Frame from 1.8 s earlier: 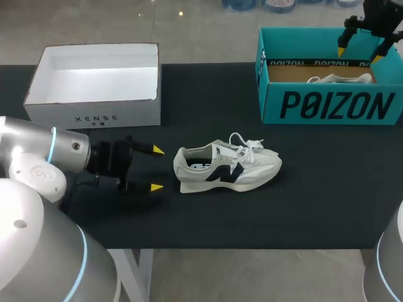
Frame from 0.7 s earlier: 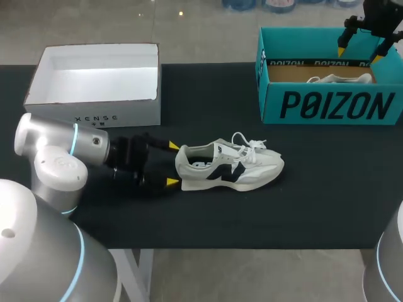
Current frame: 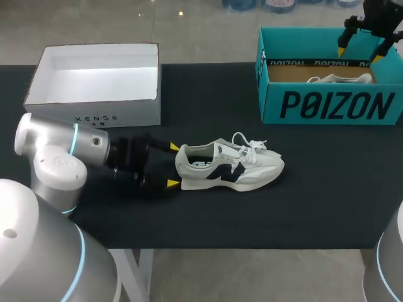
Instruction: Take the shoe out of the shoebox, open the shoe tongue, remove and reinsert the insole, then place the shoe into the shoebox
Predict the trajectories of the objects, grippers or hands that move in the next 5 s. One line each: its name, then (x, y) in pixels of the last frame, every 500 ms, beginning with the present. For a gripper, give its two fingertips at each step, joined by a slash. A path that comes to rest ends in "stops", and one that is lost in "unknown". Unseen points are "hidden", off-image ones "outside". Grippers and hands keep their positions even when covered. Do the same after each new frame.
robot's left gripper: (179, 154)/(177, 182) (181, 161)/(179, 189) (183, 162)/(183, 190) (185, 160)/(184, 187) (187, 159)/(186, 186) stops
robot's right gripper: (339, 55)/(368, 61) (339, 55)/(368, 61) (339, 55)/(368, 61) (339, 55)/(368, 61) (339, 55)/(368, 61) (339, 55)/(368, 61) (339, 55)/(368, 61) (319, 60)/(349, 67) (278, 92)/(311, 96) (253, 111)/(286, 111) (242, 130)/(273, 127)

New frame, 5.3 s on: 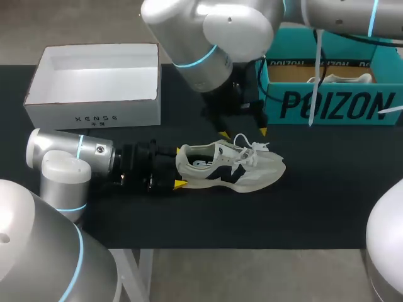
robot's right gripper: (233, 137)/(263, 134) (218, 143)/(251, 141) (209, 150)/(241, 147) (214, 152)/(244, 148) (221, 152)/(243, 150) (244, 145)/(245, 145) (237, 142)/(253, 142) (227, 147)/(256, 146) (241, 147)/(247, 147) (253, 145)/(254, 145) (262, 144)/(263, 144)

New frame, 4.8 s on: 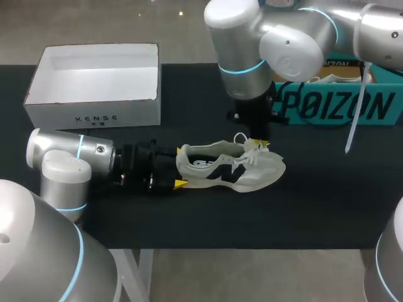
robot's right gripper: (262, 146)/(263, 146) (256, 134)/(271, 137) (246, 120)/(280, 116) (253, 127)/(283, 113) (248, 131)/(266, 111) (232, 145)/(234, 136) (213, 146)/(213, 146) (213, 153)/(214, 153) (218, 150)/(218, 150) (219, 155)/(219, 155) (220, 163)/(222, 159)

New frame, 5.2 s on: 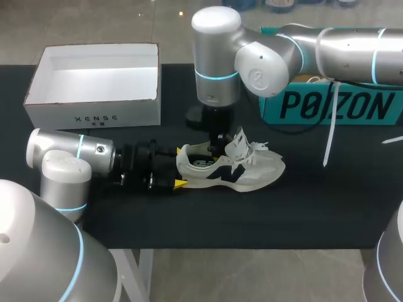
black insole: (230, 170) (230, 171) (229, 172) (229, 172) (227, 171) (227, 166) (229, 161) (229, 157) (221, 153) (202, 143) (195, 111)
robot's right gripper: (220, 163)/(222, 158) (221, 165)/(223, 159) (221, 170)/(223, 166) (221, 172)/(221, 171) (218, 169)/(219, 168) (217, 159)/(217, 159) (226, 148)/(226, 147) (231, 140)/(231, 139) (219, 141)/(219, 141) (195, 134)/(195, 134) (188, 95)/(188, 95)

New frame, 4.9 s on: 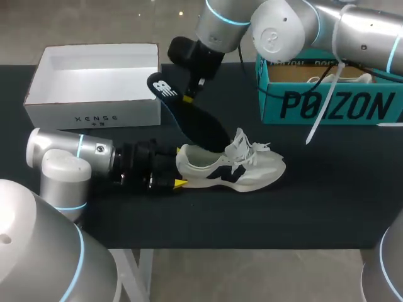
black insole: (193, 117) (202, 89) (203, 83) (204, 84) (217, 94) (232, 101) (238, 106) (245, 102) (248, 97) stops
robot's left gripper: (187, 161)/(186, 182) (187, 161)/(186, 182) (187, 161)/(186, 182) (187, 161)/(186, 182) (187, 161)/(186, 182) (187, 161)/(186, 182) (187, 161)/(186, 182) (187, 161)/(186, 182) (187, 161)/(186, 182) (186, 158)/(184, 186) (169, 159)/(166, 188)
robot's right gripper: (187, 103)/(187, 103) (199, 70)/(199, 70) (202, 68)/(202, 68) (204, 72)/(204, 72) (218, 81)/(218, 81) (236, 85)/(236, 85) (238, 94)/(238, 94) (256, 87)/(256, 87) (256, 81)/(256, 81) stops

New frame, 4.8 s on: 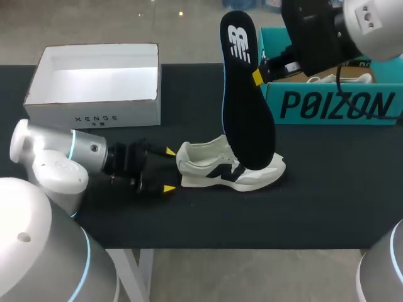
white sneaker: (230, 164) (230, 164) (230, 164) (230, 164) (230, 164) (230, 164) (230, 164) (230, 164) (228, 161) (222, 155) (228, 155)
black insole: (247, 96) (247, 96) (250, 95) (254, 94) stops
robot's left gripper: (175, 159)/(174, 188) (166, 147)/(160, 175) (171, 141)/(161, 167) (173, 141)/(163, 167) (174, 140)/(164, 167) (196, 120)/(188, 148) (210, 129)/(203, 153) (216, 140)/(211, 159) (215, 150)/(215, 151) (215, 134)/(215, 135) (227, 129)/(226, 129)
robot's right gripper: (255, 81)/(255, 81) (255, 81)/(255, 81) (254, 80)/(255, 80) (259, 78)/(259, 78) (265, 79)/(265, 79) stops

